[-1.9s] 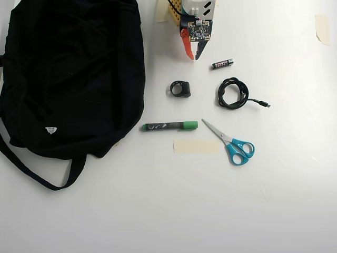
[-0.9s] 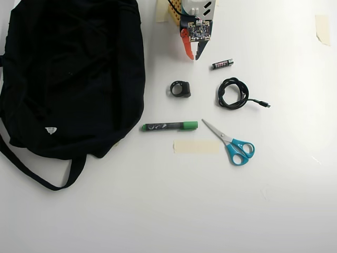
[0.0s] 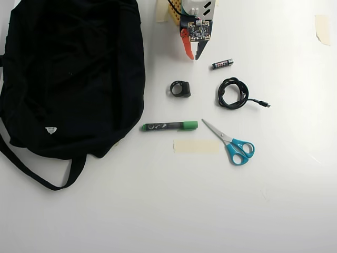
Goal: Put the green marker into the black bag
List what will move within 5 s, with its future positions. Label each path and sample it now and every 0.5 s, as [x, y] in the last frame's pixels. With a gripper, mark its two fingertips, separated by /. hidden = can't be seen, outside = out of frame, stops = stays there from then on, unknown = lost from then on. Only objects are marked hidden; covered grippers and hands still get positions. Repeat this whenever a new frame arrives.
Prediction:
gripper: [195, 59]/[195, 59] [196, 66]/[196, 66] [200, 77]/[200, 77] [204, 82]/[204, 82] [210, 93]/[210, 93] [208, 112]/[208, 112] [209, 136]/[209, 136] [209, 145]/[208, 145] [204, 145]/[204, 145] [201, 130]/[200, 130] [199, 108]/[199, 108]

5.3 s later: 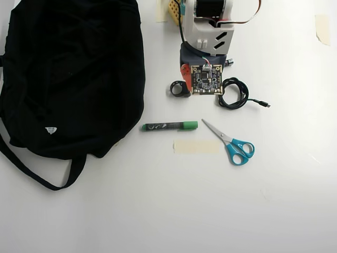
gripper: [199, 100]/[198, 100] [198, 99]/[198, 99] [197, 99]/[197, 99] [197, 99]/[197, 99] [189, 100]/[189, 100] [178, 105]/[177, 105] [173, 109]/[173, 109] [165, 116]/[165, 116] [164, 117]/[164, 118] [171, 119]/[161, 131] [177, 118]/[168, 134]

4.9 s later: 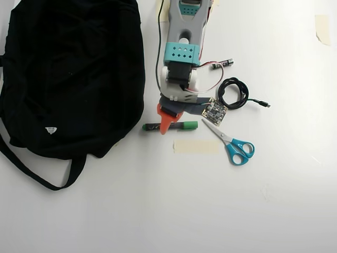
gripper: [176, 119]/[168, 133] [176, 113]/[168, 128] [174, 116]/[167, 132] [171, 116]/[165, 132] [168, 117]/[162, 136] [168, 117]/[163, 136] [168, 120]/[163, 139] [168, 122]/[162, 143] [168, 122]/[162, 142] [169, 117]/[163, 138] [170, 115]/[164, 135]

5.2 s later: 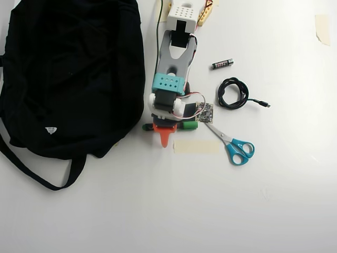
gripper: [170, 115]/[164, 135] [170, 115]/[165, 132] [170, 115]/[166, 130] [170, 115]/[166, 127] [170, 115]/[166, 126] [171, 115]/[168, 122] [171, 115]/[168, 122] stops

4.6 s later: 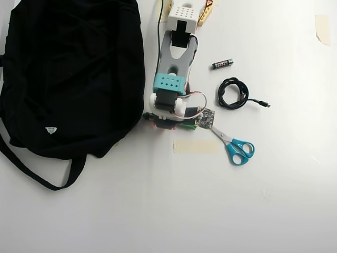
green marker: [170, 121] [170, 122] [176, 120] [177, 120] [176, 117] [176, 115] [180, 113] [185, 112] [191, 106] [191, 97] [186, 84]
gripper: [171, 115]/[170, 118] [171, 118]/[170, 120] [176, 119]/[175, 122] [178, 120]/[177, 123] [176, 119]/[174, 122] [177, 114]/[175, 117] [181, 114]/[178, 117] [185, 114]/[182, 116] [192, 109]/[189, 111] [192, 102]/[189, 104] [193, 89]/[190, 91]

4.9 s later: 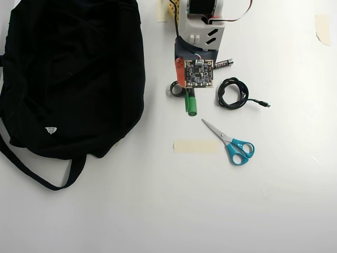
green marker: [190, 86] [174, 77] [158, 67] [132, 54] [98, 38] [72, 28] [76, 40] [80, 52] [83, 59] stops
gripper: [193, 92]/[189, 94] [186, 81]/[182, 82] [160, 78]/[156, 78] [131, 66]/[127, 65] [80, 38]/[76, 36] [66, 35]/[59, 28] [120, 73]/[120, 73] [191, 60]/[191, 60] [195, 58]/[195, 58] [194, 55]/[194, 55] [193, 56]/[193, 56]

